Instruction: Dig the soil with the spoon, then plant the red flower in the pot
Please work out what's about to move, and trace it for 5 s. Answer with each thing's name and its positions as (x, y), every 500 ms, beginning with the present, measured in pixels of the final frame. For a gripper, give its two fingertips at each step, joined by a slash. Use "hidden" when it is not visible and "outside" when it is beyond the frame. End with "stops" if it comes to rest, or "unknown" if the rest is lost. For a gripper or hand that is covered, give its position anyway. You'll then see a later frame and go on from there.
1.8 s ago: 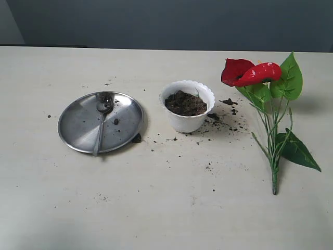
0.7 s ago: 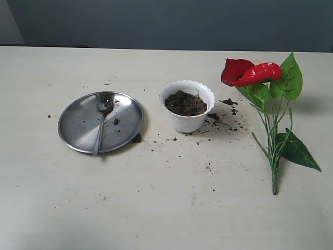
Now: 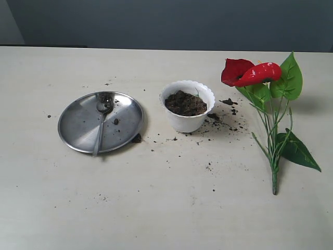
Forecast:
robot's left gripper: outside outside outside outside outside (26, 47)/(53, 42) (71, 98)/(94, 96) (88, 106)/(110, 105) (93, 112)/(114, 111) (92, 120)/(112, 120) (93, 120)/(113, 119)

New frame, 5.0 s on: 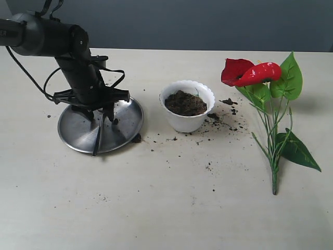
metal spoon: (101, 122) (101, 122) (101, 122) (98, 123) (97, 120) (95, 115) (94, 111) (132, 103) (171, 92) (201, 85) (216, 72)
robot's left gripper: (93, 120)/(113, 119) (92, 121)/(112, 120) (93, 121)/(109, 121) (99, 121)/(101, 121) (97, 121)/(98, 122) (95, 121)/(97, 121) (96, 109)/(98, 109) (137, 94)/(139, 94) (182, 82)/(184, 81) (203, 73)/(205, 72) (233, 64)/(234, 62)

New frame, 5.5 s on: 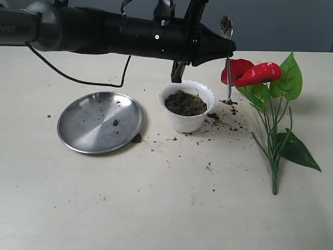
metal spoon: (227, 58) (201, 69) (168, 71) (159, 63) (155, 65) (166, 58) (172, 52) (158, 52) (150, 58) (150, 59) (148, 56)
robot's left gripper: (235, 47)/(236, 45) (210, 75)/(211, 74) (170, 63)/(171, 64) (168, 66)/(168, 68) (164, 68)/(164, 70) (166, 71)/(166, 73) (181, 53)/(180, 55) (163, 55)/(162, 57) (153, 62)/(151, 63) (152, 64)/(151, 64) (154, 57)/(152, 58)

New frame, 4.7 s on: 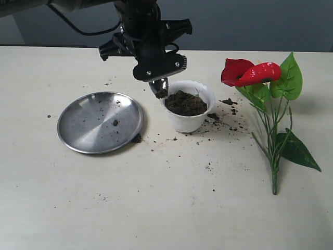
metal spoon: (151, 58) (146, 55) (132, 42) (148, 43) (163, 44) (173, 45) (180, 51) (182, 55) (183, 63) (183, 69) (184, 68)
robot's left gripper: (153, 63)/(152, 63) (147, 59)/(145, 59) (135, 45)/(133, 45) (147, 43)/(145, 43) (171, 45)/(170, 45) (179, 40)/(177, 41) (185, 60)/(183, 60) (184, 58)/(182, 58) (183, 65)/(181, 66) (183, 82)/(182, 82) (183, 80)/(181, 80)

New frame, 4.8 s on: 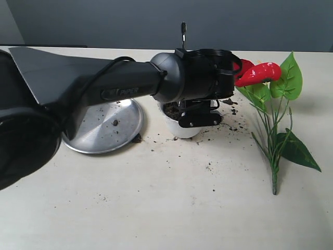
metal spoon: (183, 71) (184, 64) (181, 58) (179, 63) (179, 68) (182, 69) (185, 66) (185, 68) (186, 71) (185, 71) (182, 68)
robot's left gripper: (183, 83)/(181, 83) (187, 74)/(185, 74) (185, 66)/(183, 67) (183, 68)/(181, 68) (181, 76)/(179, 77) (186, 85)/(184, 85) (187, 72)/(185, 72) (187, 73)/(185, 73) (188, 87)/(187, 87) (187, 78)/(186, 78) (185, 69)/(183, 70)

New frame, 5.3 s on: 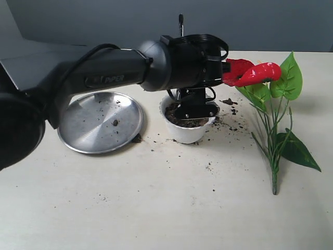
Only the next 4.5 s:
metal spoon: (181, 66) (182, 73) (184, 75) (183, 63) (183, 56) (179, 51) (174, 35) (174, 28) stops
robot's left gripper: (185, 75)/(183, 75) (184, 86)/(182, 86) (185, 87)/(184, 87) (186, 72)/(184, 73) (186, 64)/(184, 64) (184, 61)/(183, 61) (189, 44)/(188, 45) (189, 36)/(188, 38) (187, 39)/(187, 41) (202, 34)/(203, 36)

